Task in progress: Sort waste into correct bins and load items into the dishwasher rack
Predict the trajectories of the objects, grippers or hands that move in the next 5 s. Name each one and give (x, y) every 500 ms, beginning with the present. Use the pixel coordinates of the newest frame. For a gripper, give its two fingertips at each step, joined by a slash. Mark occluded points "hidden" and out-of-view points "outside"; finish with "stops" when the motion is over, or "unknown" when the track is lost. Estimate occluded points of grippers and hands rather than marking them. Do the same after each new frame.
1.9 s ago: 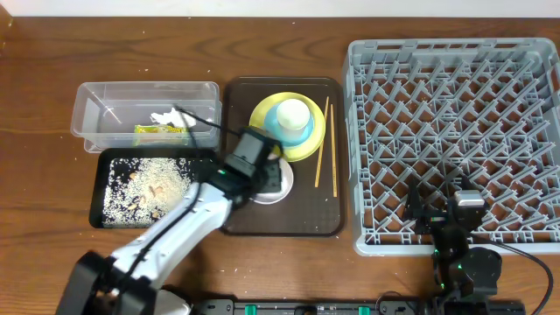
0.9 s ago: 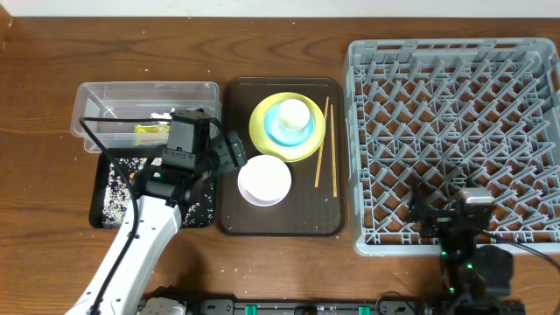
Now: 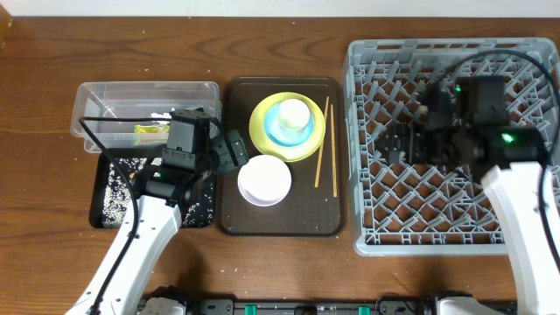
robot's left gripper: (202, 155)/(240, 142) (190, 159)/(227, 143) (162, 166)/(198, 143) stops
robot's right gripper: (374, 141)/(409, 144) (305, 155)/(313, 152) (248, 197)/(260, 187) (248, 206)/(256, 197) (246, 201)/(252, 195) (246, 202)/(252, 194) (240, 183)/(251, 173) (288, 148)/(330, 138) (322, 139)/(333, 140) (322, 147)/(332, 149) (326, 160)/(335, 161)

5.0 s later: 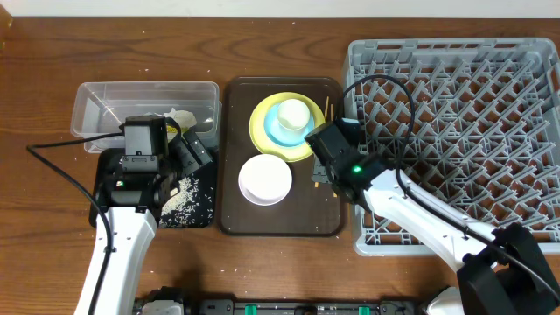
wooden chopstick: (322, 142) (322, 142) (322, 142) (322, 142) (322, 142) (322, 142) (325, 143) (337, 123) (368, 114) (386, 121) (390, 129)
robot's right gripper: (326, 160)/(335, 161) (331, 140)/(340, 141) (324, 159)/(328, 159) (314, 163)/(321, 164) (316, 162)/(322, 162) (318, 165)/(322, 165) (321, 167)/(321, 167) (330, 144)/(330, 144) (378, 143)/(378, 143) (398, 144)/(398, 144) (397, 152)/(397, 152)

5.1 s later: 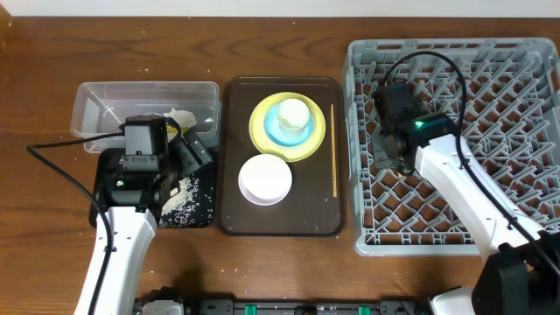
wooden chopstick: (390, 130) (388, 142) stops
robot's right gripper: (397, 153)/(397, 153) (391, 154)/(398, 153) (354, 150)/(360, 150) (316, 156)/(323, 155) (319, 153)/(330, 153) (318, 165)/(335, 164) (321, 167)/(338, 167) (319, 171)/(336, 172) (316, 170)/(327, 171) (319, 171)/(323, 171) (327, 175)/(327, 175)

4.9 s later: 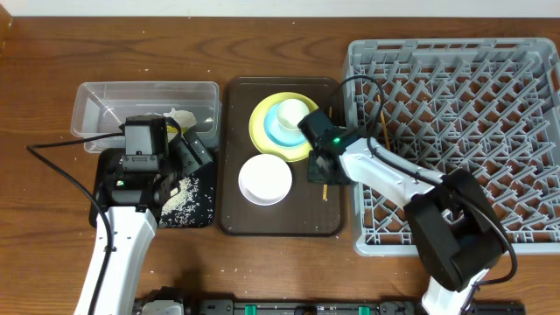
wooden chopstick: (327, 153) (332, 134) (368, 124) (402, 128) (399, 132) (385, 158) (382, 164) stops
robot's right gripper: (327, 174)/(327, 174) (328, 162)/(328, 162) (371, 146)/(371, 146) (405, 156)/(405, 156) (402, 156)/(402, 156) (394, 163)/(400, 163) (393, 161)/(399, 161) (346, 123)/(353, 123) (260, 167)/(266, 162) (255, 197)/(261, 190) (254, 197)/(260, 190)

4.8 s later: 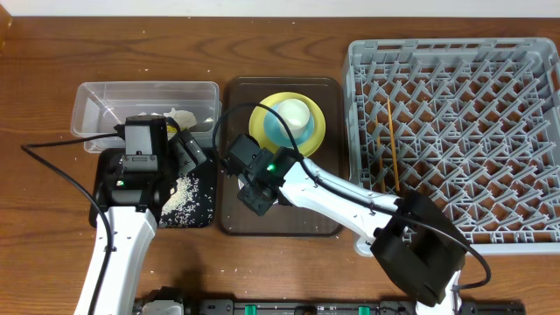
white bowl: (264, 179) hidden hidden hidden hidden (264, 179) hidden hidden (287, 129) (327, 80) (360, 54)
robot's left gripper: (154, 167)/(190, 143) (147, 168)/(184, 144) (133, 170)/(171, 144) stops
robot's right gripper: (254, 197)/(261, 190) (256, 191)/(264, 183) (244, 190)/(253, 181) (240, 201)/(248, 192) (246, 206)/(252, 199) (252, 208)/(255, 204) (256, 208)/(256, 208) (259, 212)/(259, 212) (281, 134)/(281, 134) (359, 45)/(359, 45) (368, 58)/(368, 58)

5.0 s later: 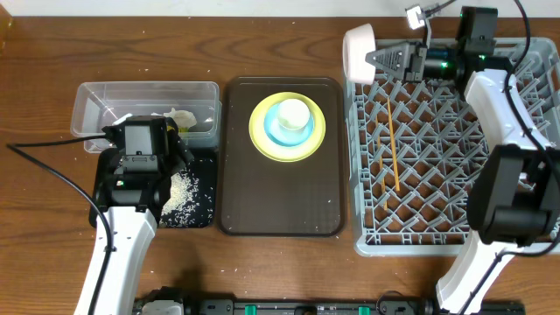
white bowl: (360, 54) (364, 58) (369, 62) (370, 65) (371, 69) (379, 74) (389, 75) stops
robot's right gripper: (368, 58)/(368, 58) (383, 65)/(383, 65) (388, 65)/(388, 65) (376, 67)/(376, 67) (385, 68)/(385, 68) (393, 71)/(393, 72) (424, 69)/(428, 75) (437, 71)/(444, 76) (415, 103)/(415, 103) (415, 103)/(415, 103) (405, 91)/(405, 91)

